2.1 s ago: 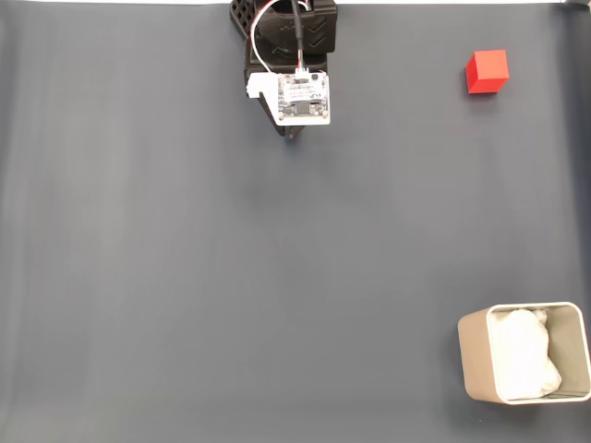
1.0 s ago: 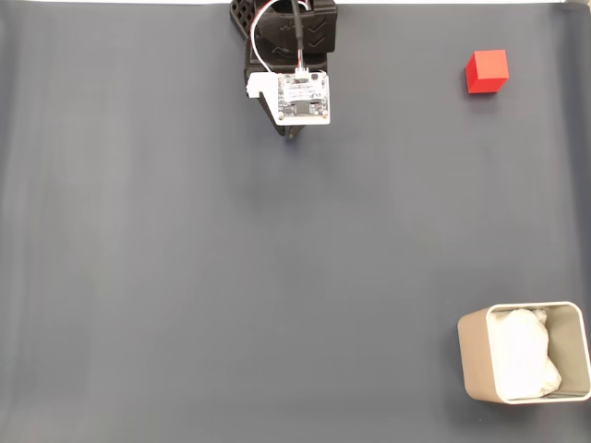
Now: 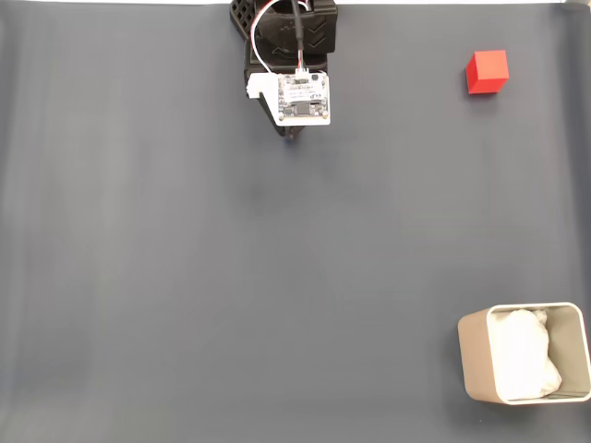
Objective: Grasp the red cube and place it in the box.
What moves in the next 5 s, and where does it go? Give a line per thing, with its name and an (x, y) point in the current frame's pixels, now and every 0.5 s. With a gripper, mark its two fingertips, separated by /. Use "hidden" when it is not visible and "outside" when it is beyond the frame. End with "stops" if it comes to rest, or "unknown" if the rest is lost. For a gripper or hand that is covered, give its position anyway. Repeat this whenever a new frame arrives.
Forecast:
black robot gripper: (284, 135)/(292, 138) (284, 135)/(292, 138) (284, 135)/(292, 138) (284, 135)/(292, 138) (284, 152)/(294, 155) (285, 170)/(295, 172) (286, 185)/(297, 186) (290, 194)/(301, 194) (301, 200)/(313, 201) (326, 195)/(338, 195) (380, 183)/(392, 182)

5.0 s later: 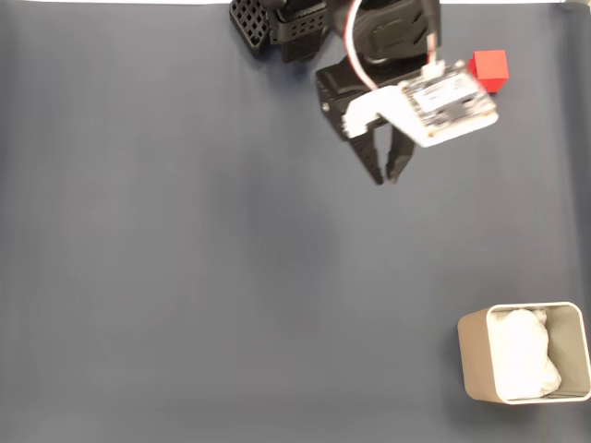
black robot gripper: (380, 183)/(392, 182) (448, 137)/(457, 130) (487, 91)/(492, 82) (492, 57)/(494, 47) (488, 35)/(490, 22) (485, 36)/(484, 8) (489, 58)/(484, 10) (497, 66)/(489, 17) (505, 80)/(496, 28) (502, 90)/(494, 39) (501, 90)/(492, 40)

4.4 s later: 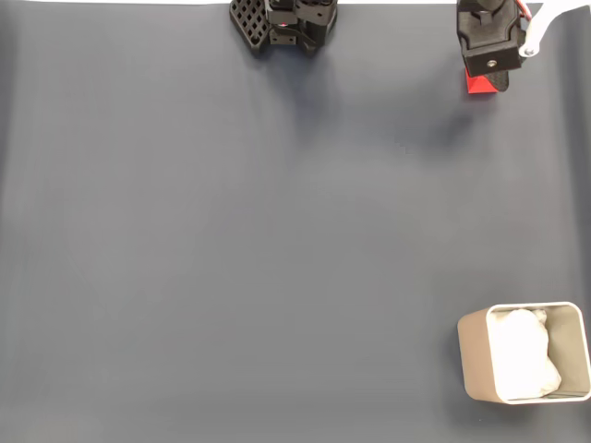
red cube: (487, 72) (487, 72) (487, 72) (487, 72) (487, 71) (486, 71) (486, 69) (485, 68) (487, 78) (500, 129) (513, 181)
black robot gripper: (502, 90)/(494, 39) (501, 90)/(493, 39) (500, 89)/(491, 40) (498, 88)/(490, 41) (495, 88)/(488, 43) (492, 88)/(486, 47) (490, 88)/(486, 54) (488, 87)/(484, 54) (488, 96)/(487, 63) (497, 148)/(509, 113) (506, 199)/(530, 162)

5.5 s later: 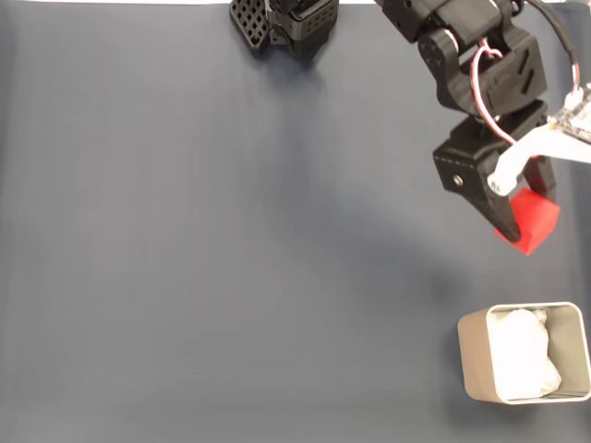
red cube: (528, 221) (539, 277) (545, 317) (546, 340) (551, 344) (558, 344) (564, 346) (564, 347) (564, 348) (563, 349) (550, 351)
black robot gripper: (515, 240)/(549, 200) (525, 298)/(560, 253) (528, 338)/(567, 296) (528, 363)/(568, 322) (536, 367)/(574, 328) (545, 367)/(581, 329) (553, 368)/(587, 329) (552, 368)/(587, 330) (551, 368)/(587, 330) stops

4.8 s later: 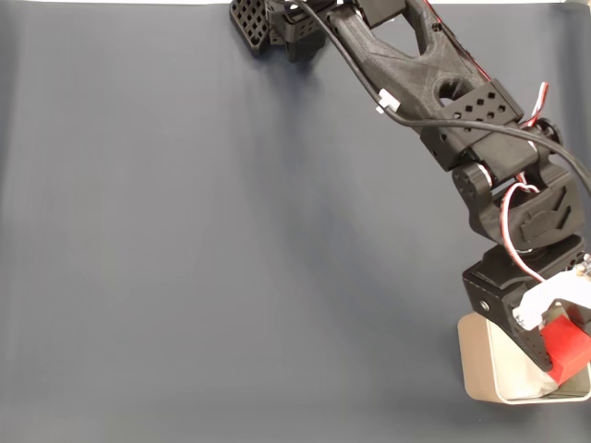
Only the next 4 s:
red cube: (562, 350) (532, 352) (508, 353) stops
black robot gripper: (549, 370)/(587, 332) (545, 370)/(589, 325) (539, 370)/(586, 322) (523, 372)/(568, 342) (462, 358)/(494, 346) (353, 288)/(367, 286) (302, 202)/(315, 202) (294, 172)/(305, 173) (286, 142)/(295, 144)

